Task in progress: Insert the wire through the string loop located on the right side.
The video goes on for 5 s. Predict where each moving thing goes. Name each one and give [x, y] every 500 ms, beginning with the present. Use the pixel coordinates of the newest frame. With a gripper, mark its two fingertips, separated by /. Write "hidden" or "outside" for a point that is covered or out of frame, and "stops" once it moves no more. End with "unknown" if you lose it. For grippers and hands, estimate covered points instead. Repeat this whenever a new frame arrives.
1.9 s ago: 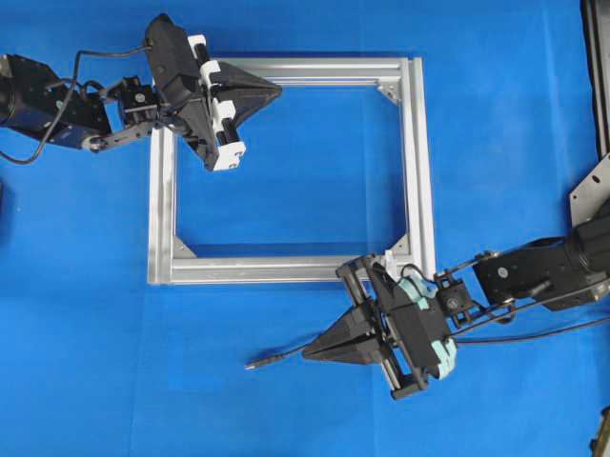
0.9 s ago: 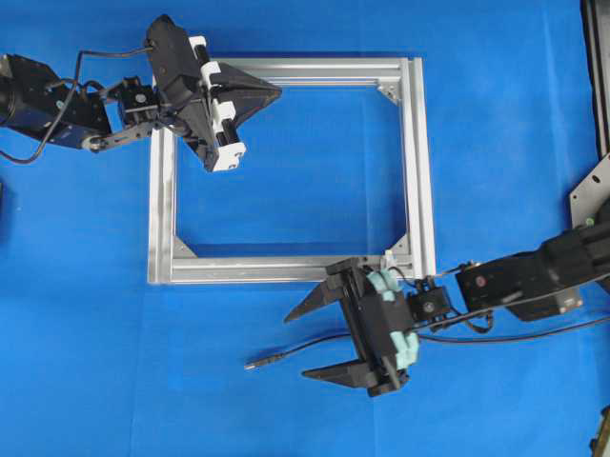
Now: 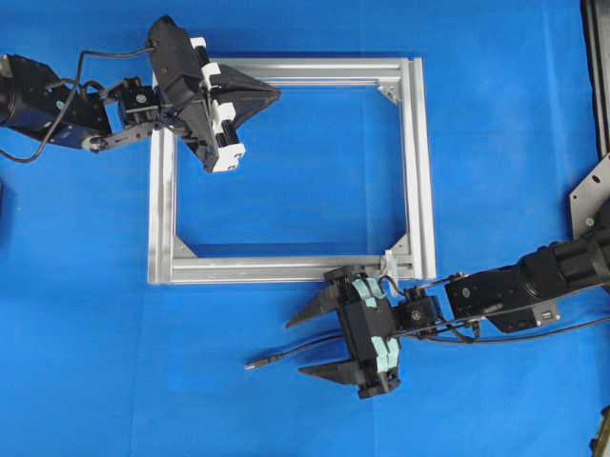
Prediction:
black wire with plug: [425, 340] [425, 341] [426, 340] [426, 340] [427, 339] [427, 339] [427, 339] [445, 330] [472, 313] [501, 294] [505, 288]
robot's right gripper: [300, 369]/[291, 328] [297, 349]/[297, 348] [297, 349]/[297, 348] [305, 349]/[304, 347] [305, 348]/[304, 347] [305, 349]/[305, 347] [305, 348]/[305, 347] [314, 345]/[314, 344] [403, 322]/[403, 320] [461, 302]/[460, 301] [463, 302]/[462, 300]

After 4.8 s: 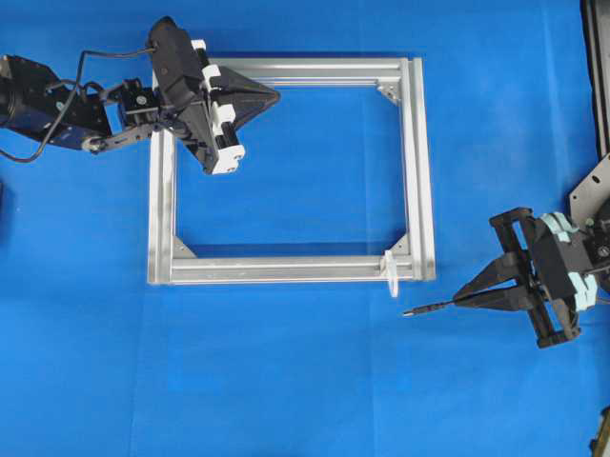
black wire with plug: [505, 292] [505, 282] [505, 272] [505, 266] [505, 266] [502, 267] [491, 271] [476, 275] stops
robot's left gripper: [273, 102]/[275, 106] [274, 103]/[275, 107] [274, 104]/[275, 108] [274, 104]/[275, 108] [274, 104]/[275, 108] [274, 105]/[276, 109] [274, 105]/[275, 109] [274, 105]/[276, 109] [279, 126]/[280, 130] [274, 240]/[274, 245] [270, 279]/[269, 284]
robot's right gripper: [463, 302]/[462, 300] [460, 287]/[459, 285] [459, 270]/[459, 269] [459, 270]/[459, 269] [458, 270]/[458, 268] [456, 270]/[456, 268] [430, 272]/[429, 271] [395, 276]/[395, 275] stops

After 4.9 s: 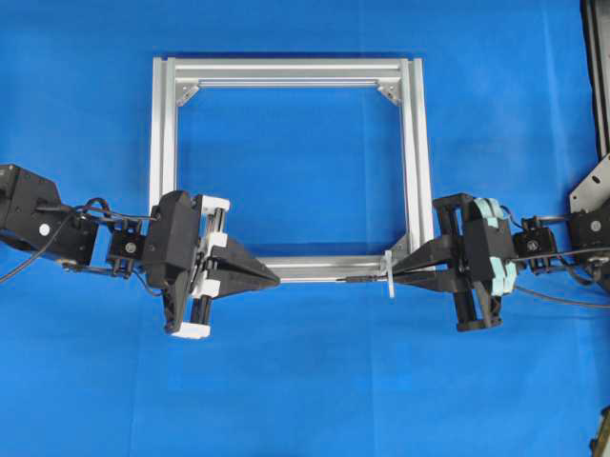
black wire with plug: [473, 276] [473, 276] [473, 276] [473, 276] [473, 276] [473, 276] [473, 276] [473, 276] [473, 277] [473, 278] [460, 281]
robot's left gripper: [268, 280]/[267, 285] [321, 281]/[320, 285] [368, 279]/[368, 284] [369, 273]/[367, 290] [368, 251]/[363, 315] [362, 253]/[357, 314] [365, 253]/[361, 315] [366, 269]/[363, 298] [366, 277]/[365, 287] stops
robot's right gripper: [394, 276]/[394, 274] [394, 276]/[394, 274] [394, 275]/[394, 274] [394, 275]/[394, 274] [394, 275]/[394, 274] [394, 276]/[394, 274] [394, 275]/[394, 274] [394, 275]/[394, 274] [396, 274]/[396, 272] [412, 299]/[405, 239] [412, 301]/[405, 238]

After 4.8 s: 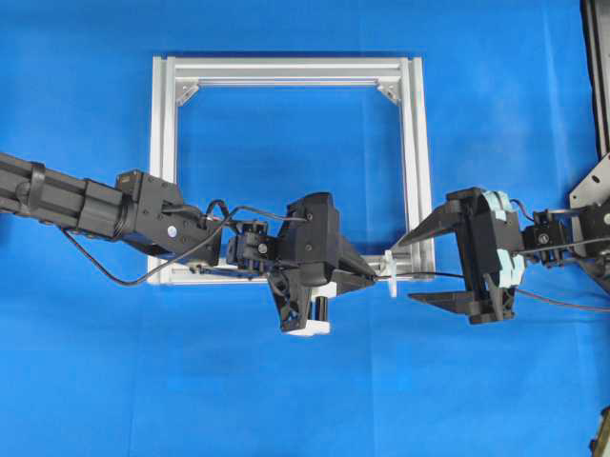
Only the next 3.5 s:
black wire with plug: [473, 279] [440, 285] [405, 289] [369, 284] [365, 283] [379, 277] [388, 274] [388, 274]
robot's left gripper: [367, 278]/[366, 287] [327, 272]/[326, 281] [231, 258]/[230, 268] [149, 262]/[147, 272] [140, 262]/[137, 272] [140, 236]/[123, 297] [144, 236]/[126, 297] [139, 230]/[120, 295]
robot's right gripper: [412, 301]/[405, 238] [412, 301]/[405, 238] [413, 301]/[405, 238] [413, 301]/[405, 238] [412, 302]/[404, 239] [407, 306]/[399, 242] [417, 297]/[407, 229] [430, 290]/[418, 220]

